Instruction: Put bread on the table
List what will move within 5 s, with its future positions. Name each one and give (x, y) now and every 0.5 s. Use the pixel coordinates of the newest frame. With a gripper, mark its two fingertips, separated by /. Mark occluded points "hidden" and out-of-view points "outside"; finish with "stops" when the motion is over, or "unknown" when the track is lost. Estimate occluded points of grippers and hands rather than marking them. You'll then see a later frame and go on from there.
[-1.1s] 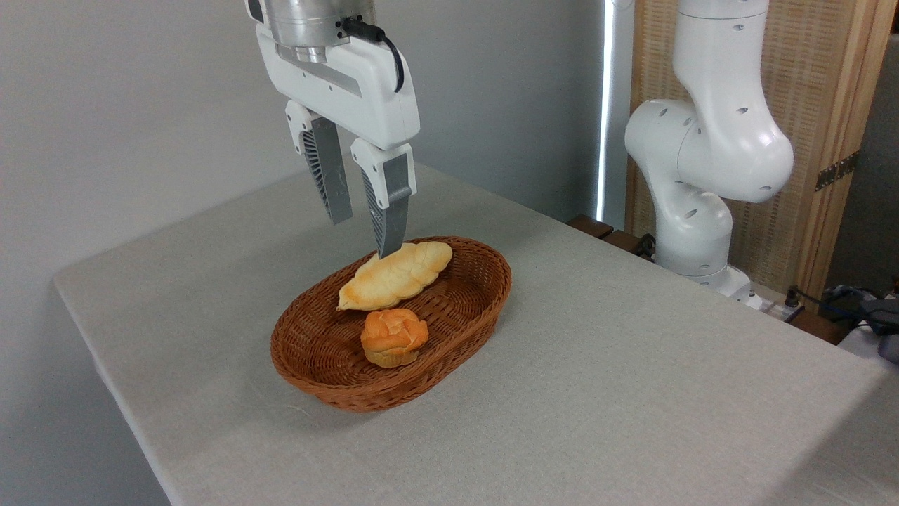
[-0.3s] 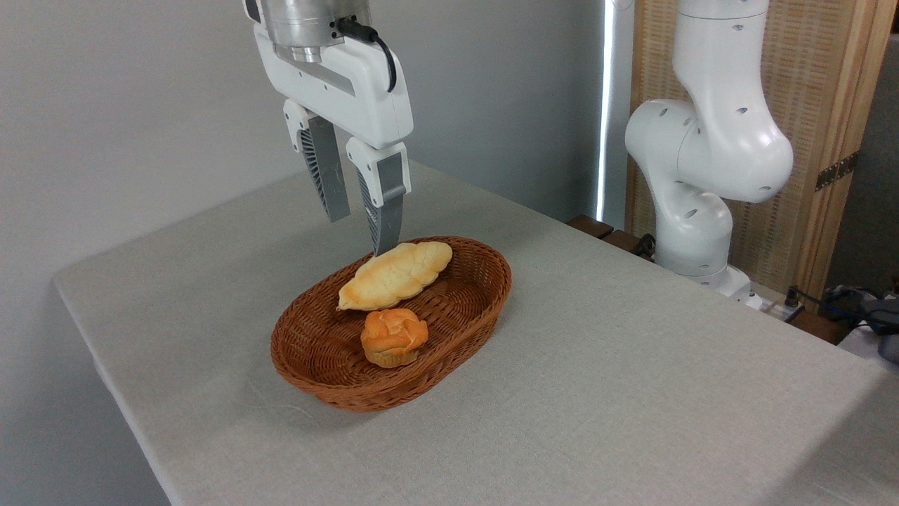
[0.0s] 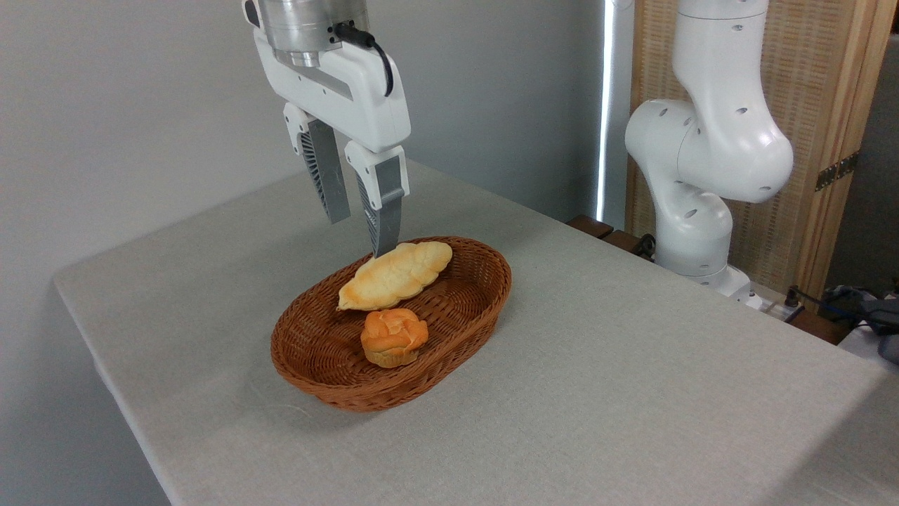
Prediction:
orange muffin-shaped bread: (393, 337) (393, 337) (393, 337) (393, 337) (393, 339) (393, 340) (391, 337) (388, 336) (381, 336) (362, 336) (413, 391)
gripper: (339, 219)/(385, 253) (347, 238)/(384, 273) (354, 268)/(385, 305) (371, 290)/(403, 325) (369, 308)/(399, 344) (371, 316)/(399, 351) (377, 322)/(392, 346) (374, 320)/(388, 343) (365, 318)/(381, 339) (347, 316)/(364, 336) (409, 364)/(412, 392)

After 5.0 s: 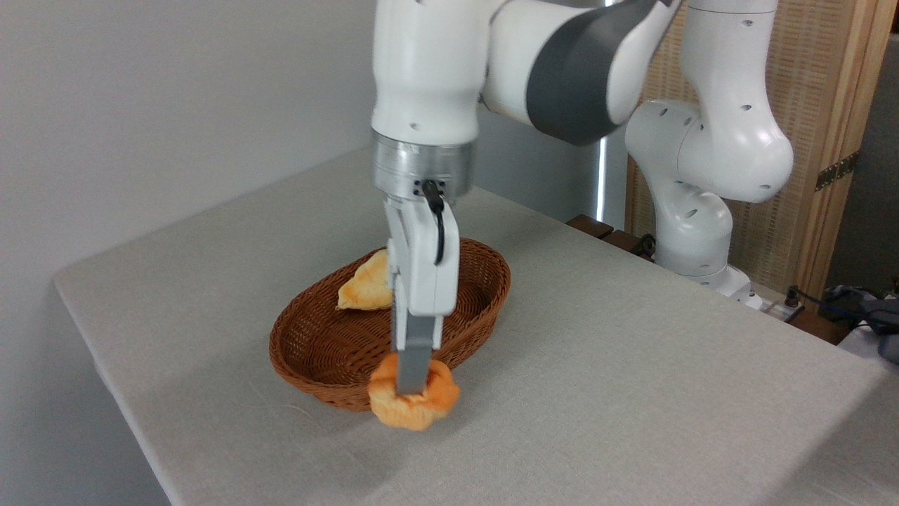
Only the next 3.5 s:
orange muffin-shaped bread: (413, 391) (415, 417) (417, 444) (409, 464) stops
gripper: (409, 364)/(412, 392) (419, 382)/(420, 413) (428, 399)/(428, 434) (392, 357)/(410, 408) (357, 239)/(403, 285) (353, 246)/(402, 277) (333, 256)/(386, 281) (322, 259)/(377, 284)

